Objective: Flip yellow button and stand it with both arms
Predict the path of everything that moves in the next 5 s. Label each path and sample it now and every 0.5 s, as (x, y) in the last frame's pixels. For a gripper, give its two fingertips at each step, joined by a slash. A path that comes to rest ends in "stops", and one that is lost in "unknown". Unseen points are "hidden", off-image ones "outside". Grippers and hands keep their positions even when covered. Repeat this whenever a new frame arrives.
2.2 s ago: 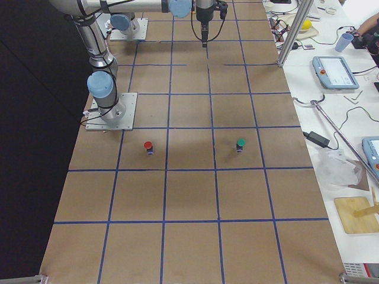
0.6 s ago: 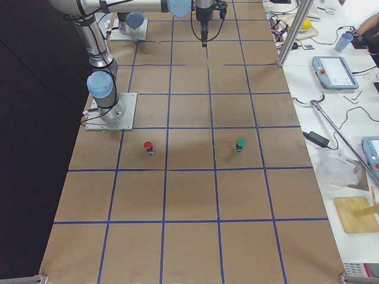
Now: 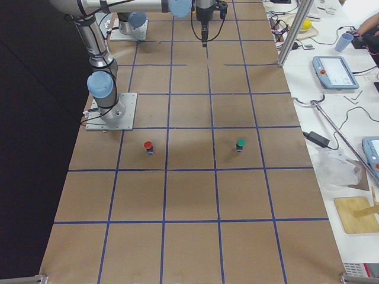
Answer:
robot's left gripper: outside/(194, 4) (197, 2)/(193, 8) (195, 4)/(191, 9) (195, 5)/(193, 7) (200, 5)/(198, 7) (203, 11)/(201, 9) (202, 11)/(202, 7) (200, 10)/(200, 4) (200, 6)/outside (197, 4)/outside (197, 2)/outside
robot's right gripper: (205, 36)/(205, 47) (205, 36)/(205, 47) (205, 36)/(205, 47) (205, 36)/(205, 47) (205, 36)/(205, 47) (205, 36)/(205, 47) (207, 35)/(207, 47) (208, 35)/(205, 49) (205, 22)/(198, 40) (204, 1)/(195, 19) outside/(194, 10)

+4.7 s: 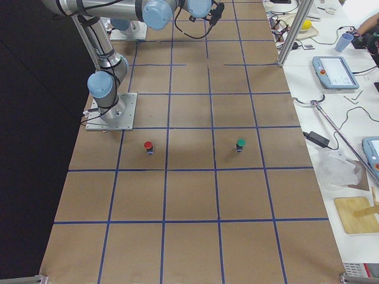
yellow push button: hidden hidden hidden hidden hidden hidden hidden (188, 39) (185, 50) (179, 70) (183, 94)
robot's left gripper: (196, 3)/outside (197, 2)/outside (197, 0)/outside (196, 0)/outside (196, 0)/outside (196, 4)/outside (196, 6)/outside (198, 12)/outside (205, 17)/(204, 12) (207, 10)/(206, 11) outside/(204, 3)
robot's right gripper: outside/(195, 14) outside/(193, 10) outside/(194, 7) outside/(195, 6) outside/(197, 2) outside/(198, 2) (203, 4)/(200, 11) (197, 25)/(197, 32) (184, 48)/(188, 52) (177, 67)/(183, 70) (179, 93)/(186, 93)

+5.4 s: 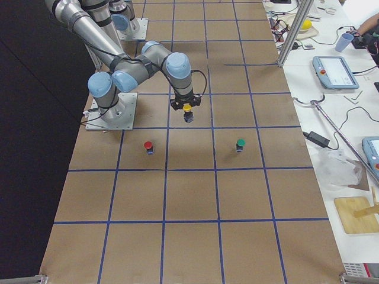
yellow push button: (188, 113) (191, 125) (191, 134) (191, 141) (190, 144) stops
robot's right gripper: (185, 109)/(189, 108) (189, 125)/(192, 124) (189, 131)/(191, 129) (188, 137)/(191, 136) (183, 144)/(185, 143) (185, 140)/(186, 139) (186, 142)/(188, 140) (183, 146)/(193, 137) (191, 148)/(205, 137) (199, 132)/(216, 123) (200, 92)/(219, 87)

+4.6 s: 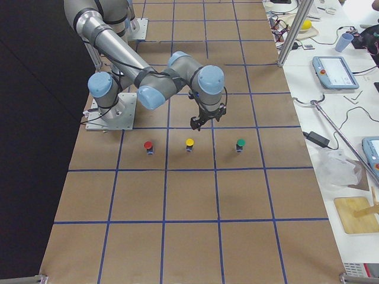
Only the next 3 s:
robot's right gripper: (199, 127)/(217, 119) (200, 86)/(219, 82) (203, 55)/(222, 56) (208, 33)/(223, 40) (210, 22)/(218, 33) (210, 22)/(213, 32) (211, 22)/(212, 33)

